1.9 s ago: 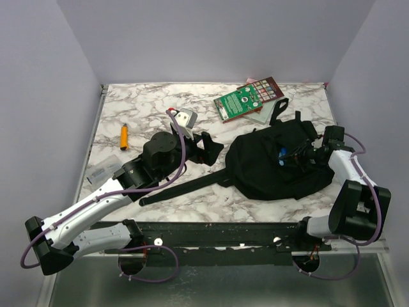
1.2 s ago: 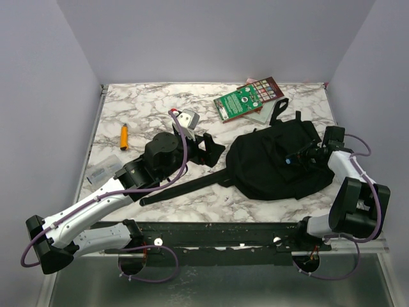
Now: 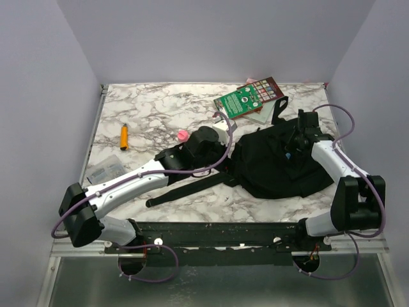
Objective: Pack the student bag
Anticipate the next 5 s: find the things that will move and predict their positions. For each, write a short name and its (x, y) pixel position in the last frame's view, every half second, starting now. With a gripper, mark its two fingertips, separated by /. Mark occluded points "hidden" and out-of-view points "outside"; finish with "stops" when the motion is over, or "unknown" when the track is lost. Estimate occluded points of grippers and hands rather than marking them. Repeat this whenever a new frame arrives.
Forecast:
pink-capped tube: (183, 137) (183, 137) (183, 137) hidden (183, 137) hidden hidden (259, 125) (275, 137) (290, 148) hidden
small blue item: (288, 155) (291, 162) (296, 162) (295, 159) hidden hidden hidden (295, 159) stops
robot's left gripper: (228, 157)/(246, 166) (229, 164)/(246, 173) (223, 154)/(241, 164) (213, 144)/(233, 154) (180, 125)/(201, 132) (181, 125)/(202, 132) (182, 125)/(203, 132) (189, 127)/(210, 134) (231, 161)/(247, 164) (244, 170)/(257, 169) (247, 173)/(252, 173)
robot's right gripper: (289, 150)/(289, 151) (289, 160)/(289, 160) (291, 154)/(292, 154) (257, 132)/(272, 135) (183, 134)/(201, 132) (174, 137)/(192, 132) (181, 137)/(189, 135) (236, 115)/(245, 116) (294, 130)/(304, 133) (291, 136)/(301, 137) (292, 140)/(302, 141)

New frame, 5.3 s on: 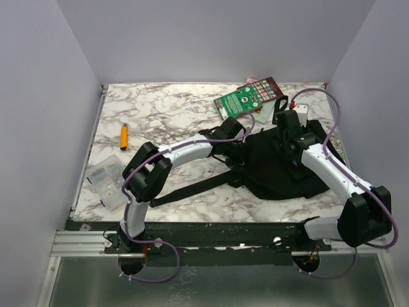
black backpack: (288, 160) (287, 161) (286, 162) (285, 164) (284, 165) (284, 165) (284, 166) stops
robot's left gripper: (249, 173)/(250, 173) (249, 173)/(249, 173) (246, 173)/(246, 173) (243, 171)/(243, 171) (243, 170)/(243, 170) (243, 170)/(243, 170) (243, 170)/(243, 170) (243, 169)/(243, 169) (243, 169)/(243, 169) (242, 169)/(242, 169) (239, 167)/(239, 167)
robot's right gripper: (291, 140)/(301, 142) (283, 147)/(292, 147) (290, 146)/(299, 144) (284, 153)/(296, 150) (271, 158)/(291, 156) (269, 151)/(280, 151) (287, 156)/(293, 156) (286, 153)/(294, 154) (290, 161)/(290, 161) (294, 157)/(294, 157) (270, 147)/(279, 149)

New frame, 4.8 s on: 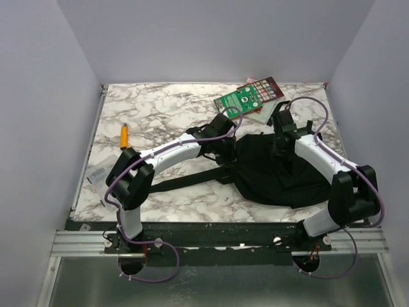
black backpack: (284, 169) (284, 169) (284, 169) (283, 168) (275, 166) (270, 164) (269, 164) (268, 164) (268, 165) (270, 167) (272, 170)
robot's left gripper: (239, 168)/(239, 168) (238, 168)/(238, 168) (238, 168)/(238, 168) (238, 167)/(238, 167) (231, 169)/(231, 169) (217, 152)/(233, 152) (248, 135)/(259, 140) (251, 134)/(261, 132) (253, 133)/(266, 131) (257, 135)/(262, 134) (260, 138)/(260, 138)
robot's right gripper: (277, 153)/(283, 154) (281, 136)/(289, 141) (279, 138)/(284, 146) (279, 137)/(282, 143) (276, 136)/(276, 136) (267, 133)/(267, 133) (266, 133)/(266, 133) (267, 128)/(267, 128) (268, 129)/(268, 129) (267, 129)/(267, 129) (273, 133)/(273, 133)

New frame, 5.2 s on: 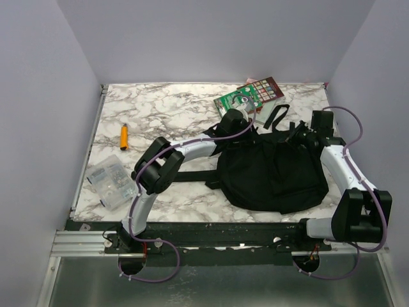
black backpack: (272, 171) (274, 178) (275, 180) (278, 181) (270, 174) (260, 167) (257, 167) stops
robot's left gripper: (261, 139)/(261, 139) (260, 137)/(274, 140) (260, 150)/(271, 154) (269, 155)/(275, 156) (264, 149)/(264, 149) (248, 132)/(248, 132) (251, 140)/(251, 140) stops
robot's right gripper: (280, 142)/(280, 142) (280, 153)/(280, 153) (282, 146)/(282, 146) (281, 148)/(281, 148) (282, 149)/(282, 149) (268, 177)/(268, 177) (267, 145)/(268, 145) (264, 146)/(268, 147) (263, 146)/(268, 147) (258, 149)/(265, 149) (258, 148)/(258, 148)

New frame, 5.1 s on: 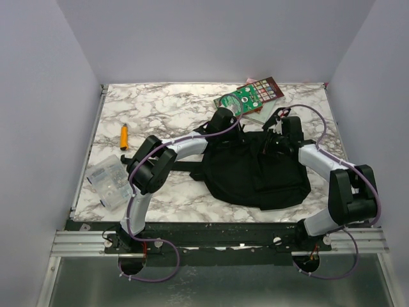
black backpack: (256, 169) (254, 169) (252, 170) (252, 173) (253, 173) (255, 173) (268, 168) (274, 178) (274, 180) (271, 178) (266, 176)
robot's left gripper: (249, 141)/(249, 141) (245, 141)/(245, 141) (243, 138)/(243, 138) (241, 135)/(248, 132) (217, 131)/(235, 132) (209, 161)/(215, 161) (226, 168)/(226, 168) (235, 188)/(241, 184) (221, 161)/(235, 156) (228, 172)/(230, 171) (227, 160)/(227, 160)
robot's right gripper: (257, 152)/(257, 152) (261, 173)/(261, 173) (262, 194)/(262, 194) (261, 188)/(270, 192) (251, 171)/(267, 173) (257, 168)/(272, 171) (271, 153)/(287, 156) (256, 153)/(272, 157) (242, 165)/(257, 169) (247, 169)/(263, 173) (249, 173)/(267, 180)

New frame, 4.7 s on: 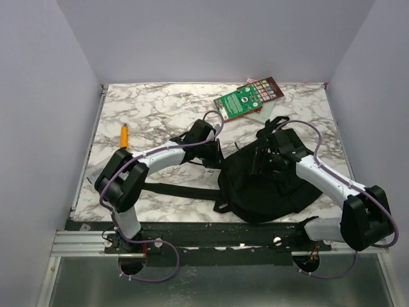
robot's left gripper: (228, 167)/(228, 167) (230, 165)/(230, 165) (235, 172)/(235, 172) (224, 173)/(232, 170) (232, 173)/(237, 171) (231, 183)/(231, 183) stops
robot's right gripper: (250, 174)/(266, 179) (244, 157)/(257, 167) (239, 163)/(242, 166) (241, 164)/(241, 164) (242, 165)/(243, 165) (241, 151)/(247, 153) (237, 152)/(246, 153) (237, 151)/(246, 152) (236, 148)/(244, 148) (232, 154)/(238, 154) (234, 158)/(234, 158)

